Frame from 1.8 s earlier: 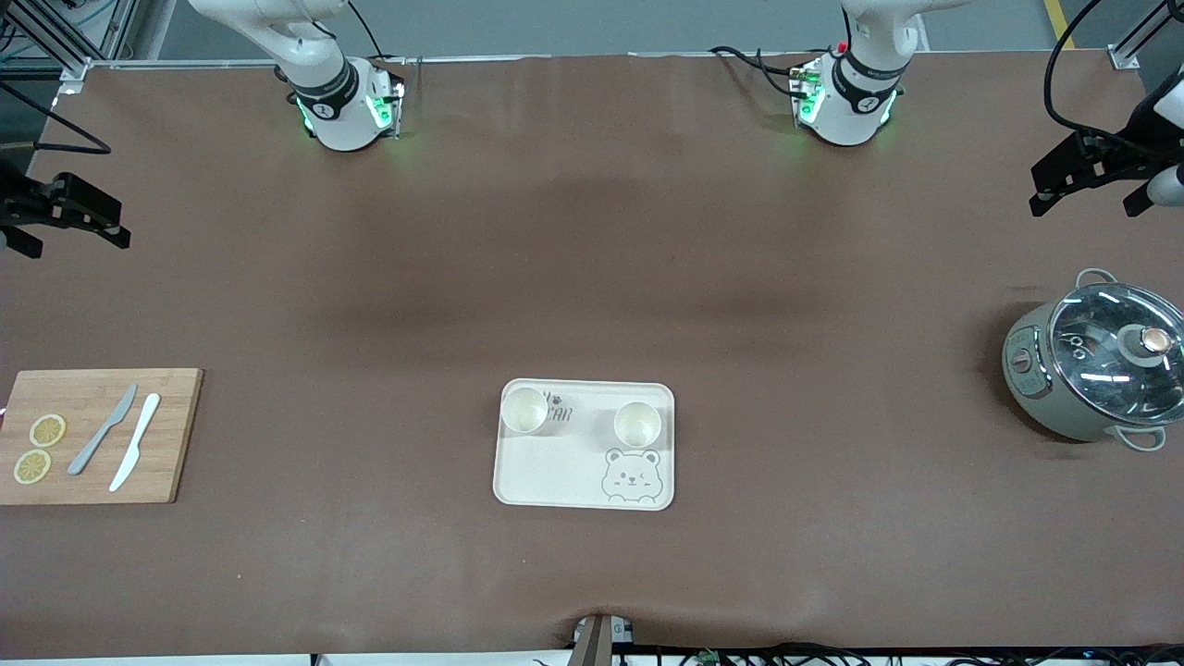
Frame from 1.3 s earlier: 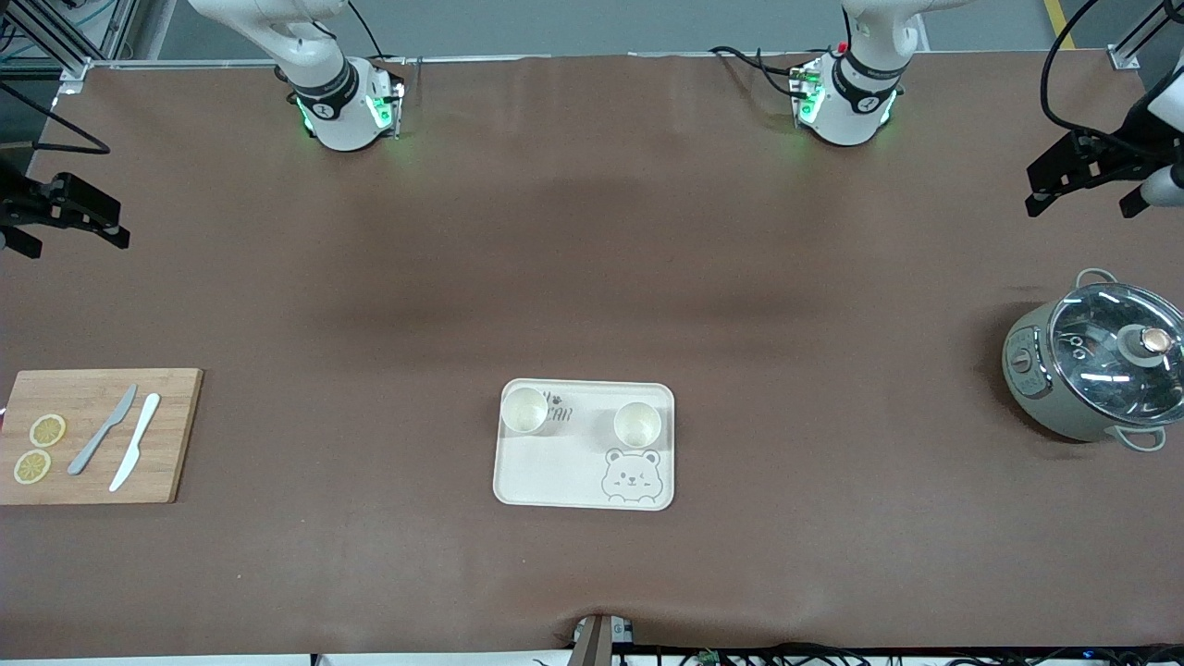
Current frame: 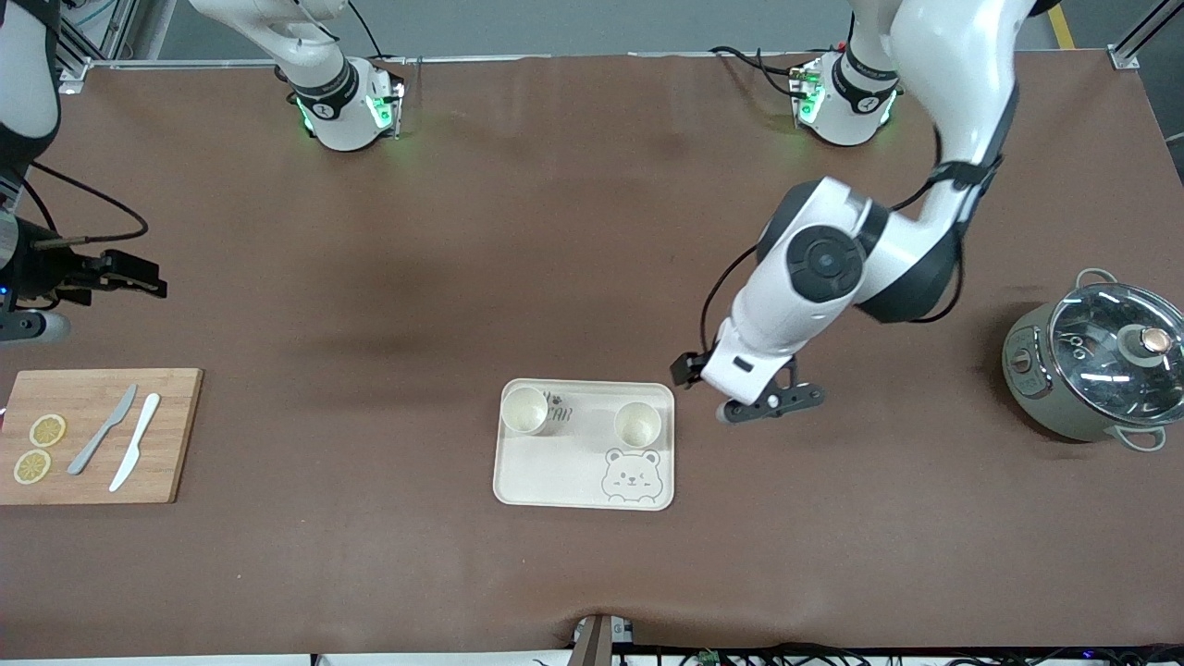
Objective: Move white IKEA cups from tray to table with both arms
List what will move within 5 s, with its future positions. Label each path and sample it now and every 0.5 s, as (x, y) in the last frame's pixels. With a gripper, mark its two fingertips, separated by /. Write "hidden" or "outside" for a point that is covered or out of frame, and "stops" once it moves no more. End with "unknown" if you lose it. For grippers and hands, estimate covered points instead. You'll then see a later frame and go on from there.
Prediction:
white cup: (525, 411) (525, 411) (525, 411) (525, 411) (525, 411) (525, 411) (525, 411) (526, 411) (532, 411) (501, 399) (418, 386)
white cup: (636, 424) (636, 425) (636, 429) (648, 444) (698, 462) (791, 455) (864, 439) (870, 432) (866, 423) (870, 410) (873, 404)
robot's left gripper: (687, 382)/(744, 371) (635, 418)/(680, 405) (639, 428)/(664, 421) (649, 435)/(651, 434) (710, 469)/(712, 468) (805, 446)/(807, 445) (892, 431)/(893, 429) (880, 423)/(881, 422) (879, 414)/(880, 413) (882, 397)/(885, 395) (889, 409)/(911, 382)
robot's right gripper: (94, 298)/(163, 290) (153, 342)/(210, 336) (166, 350)/(222, 343) (225, 377)/(280, 373) (339, 377)/(394, 384) (424, 369)/(474, 384) (470, 372)/(512, 397) (490, 380)/(523, 411) (518, 391)/(525, 397) (491, 386)/(492, 387) (405, 378)/(406, 378)

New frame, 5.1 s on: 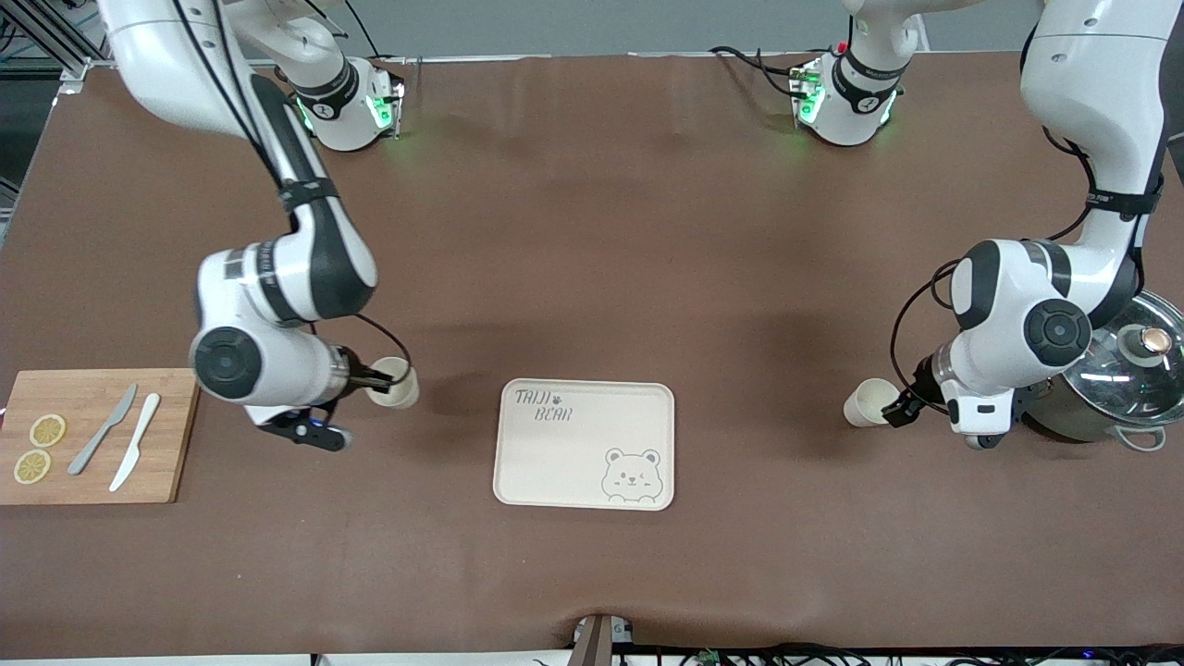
white cup: (394, 383) (302, 372) (259, 364) stops
robot's left gripper: (888, 413)/(915, 380) (920, 425)/(954, 383) (934, 427)/(971, 386) (969, 426)/(1018, 393) (1034, 393)/(1100, 364) (1069, 354)/(1151, 332) (1090, 282)/(1182, 266) (1056, 221)/(1149, 217) (1006, 208)/(1092, 210) (998, 213)/(1083, 216) (992, 225)/(1077, 229)
robot's right gripper: (375, 375)/(376, 376) (279, 366)/(280, 366) (230, 360)/(231, 360) (237, 357)/(243, 357) (205, 363)/(247, 359) (139, 377)/(199, 369) (66, 379)/(138, 369) outside/(82, 278) (31, 214)/(111, 210) (25, 223)/(105, 213) (26, 223)/(106, 213)

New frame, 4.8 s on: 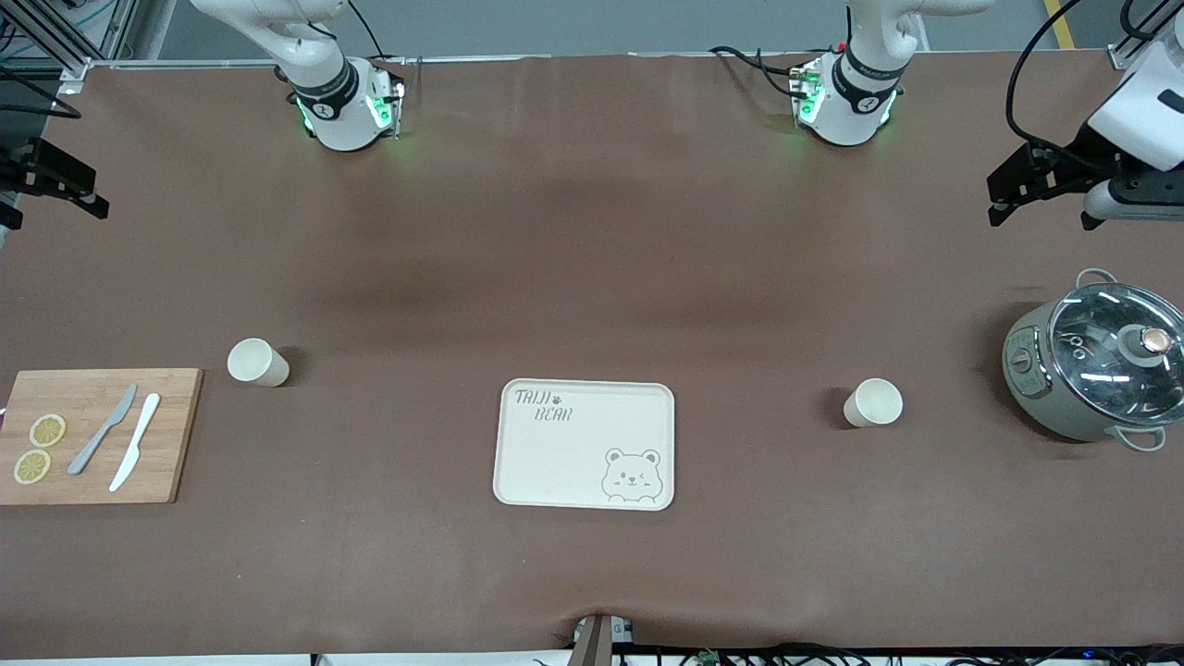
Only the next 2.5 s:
robot's left gripper: (994, 221)/(1079, 225) (998, 228)/(1082, 231) (1028, 231)/(1112, 230) (1038, 234)/(1122, 231) (1025, 247)/(1107, 246) (1018, 249)/(1101, 248)

